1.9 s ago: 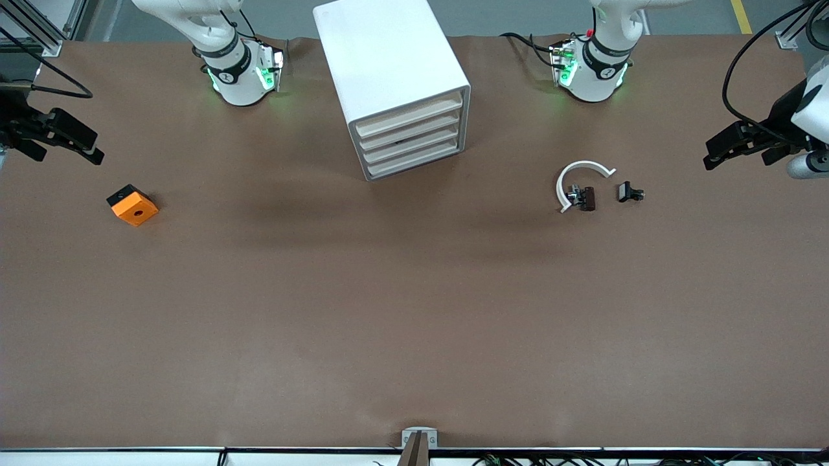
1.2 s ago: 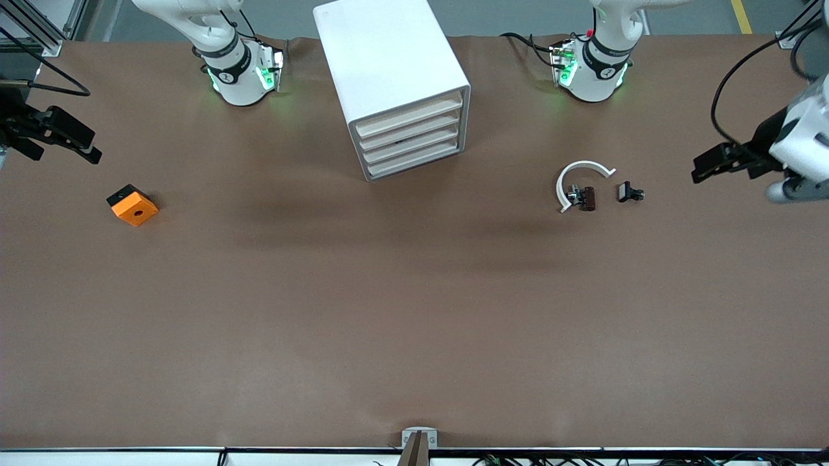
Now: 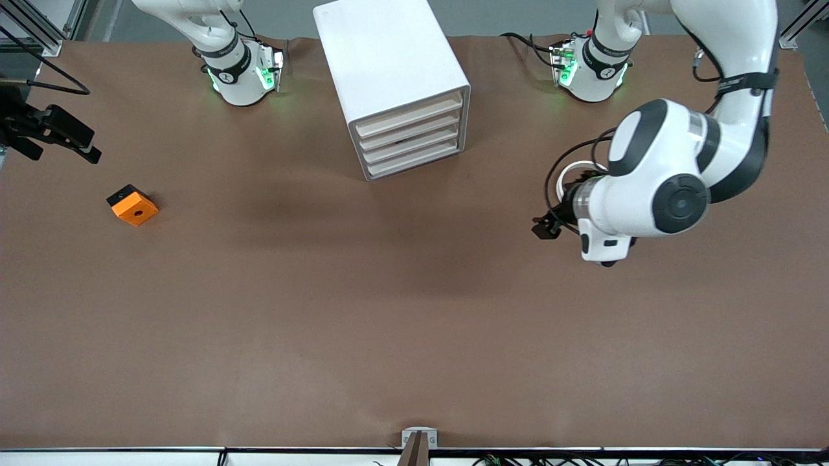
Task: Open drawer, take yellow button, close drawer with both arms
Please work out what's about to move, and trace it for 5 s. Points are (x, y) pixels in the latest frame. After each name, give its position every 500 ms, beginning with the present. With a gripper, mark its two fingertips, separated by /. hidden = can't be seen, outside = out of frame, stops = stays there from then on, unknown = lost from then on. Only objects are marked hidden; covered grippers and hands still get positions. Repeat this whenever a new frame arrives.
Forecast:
white drawer: (395, 70) (395, 70) (395, 70) (395, 70) (395, 70) (395, 70) (395, 70) (396, 73) (404, 93) (414, 121) (419, 134)
robot's left gripper: (539, 219)/(567, 186) (509, 218)/(521, 178) (490, 217)/(492, 178) (463, 203)/(460, 167) (436, 171)/(430, 139) (421, 142)/(417, 119) (416, 121)/(413, 102) (415, 114)/(414, 108) (423, 128)/(422, 124) (439, 161)/(438, 156) (446, 177)/(445, 171)
robot's right gripper: (42, 156)/(96, 159) (40, 156)/(94, 159) (38, 155)/(92, 158) (38, 155)/(92, 158) (38, 155)/(92, 158) (37, 155)/(92, 158) (37, 155)/(92, 158) (37, 155)/(92, 159) (29, 163)/(85, 165) (52, 183)/(109, 182) (104, 188)/(153, 197)

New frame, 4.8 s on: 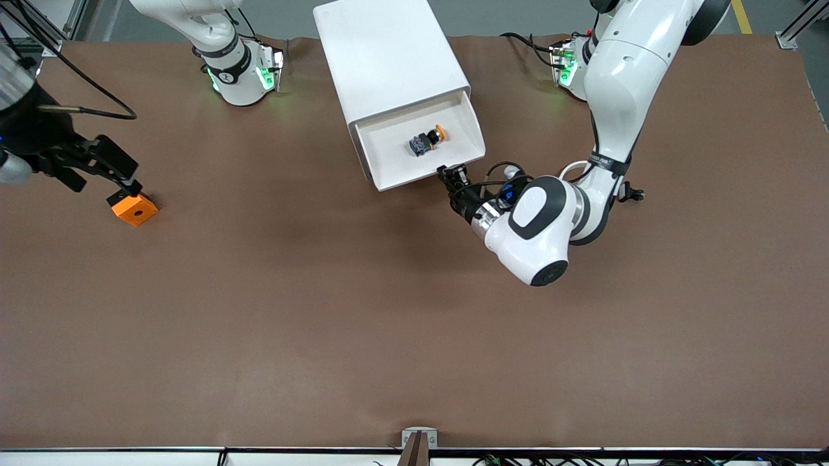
yellow button with black body: (427, 140) (430, 144) (431, 146) (431, 146) (431, 146) (431, 146) (431, 146) (431, 146) (425, 146) (378, 143) (255, 156)
robot's left gripper: (442, 171)/(441, 166) (453, 193)/(450, 174) (498, 240)/(494, 207) (554, 281)/(552, 242) (587, 283)/(603, 246) (599, 272)/(633, 247) (583, 260)/(621, 244) (558, 246)/(595, 232) (534, 225)/(571, 214) (494, 206)/(532, 195) (459, 199)/(494, 187)
robot's right gripper: (86, 188)/(138, 193) (142, 190)/(188, 202) (266, 143)/(306, 165) (352, 123)/(385, 149) (386, 137)/(418, 161) (408, 135)/(437, 160) (411, 135)/(439, 161) (415, 144)/(432, 160) (418, 147)/(430, 158) (360, 144)/(375, 157) (220, 165)/(241, 172)

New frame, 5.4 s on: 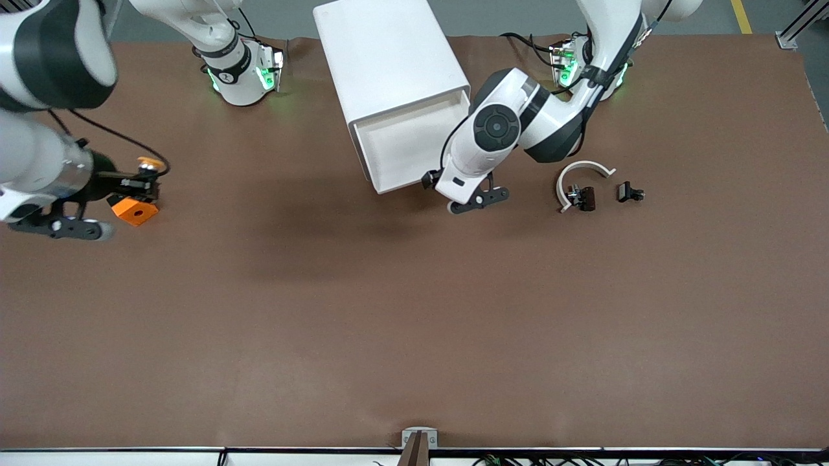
white drawer: (418, 133) (408, 106) (398, 77) (395, 70) stops
yellow button with black body: (146, 175) (132, 225) (152, 243) (162, 253) (168, 258) stops
robot's left gripper: (434, 181)/(468, 170) (411, 158)/(445, 148) (400, 140)/(433, 129) (394, 132)/(427, 122) (404, 160)/(438, 147) (471, 237)/(508, 221) (578, 268)/(618, 249) (657, 236)/(707, 222) (707, 185)/(763, 174) (711, 154)/(770, 147) (700, 146)/(758, 140)
robot's right gripper: (131, 193)/(152, 195) (121, 236)/(139, 237) (141, 255)/(158, 254) (154, 265)/(169, 265) (155, 267)/(171, 266) (138, 267)/(173, 265) (114, 262)/(153, 260) (100, 229)/(146, 230) (68, 195)/(120, 197) (43, 172)/(97, 176) (32, 159)/(87, 163)

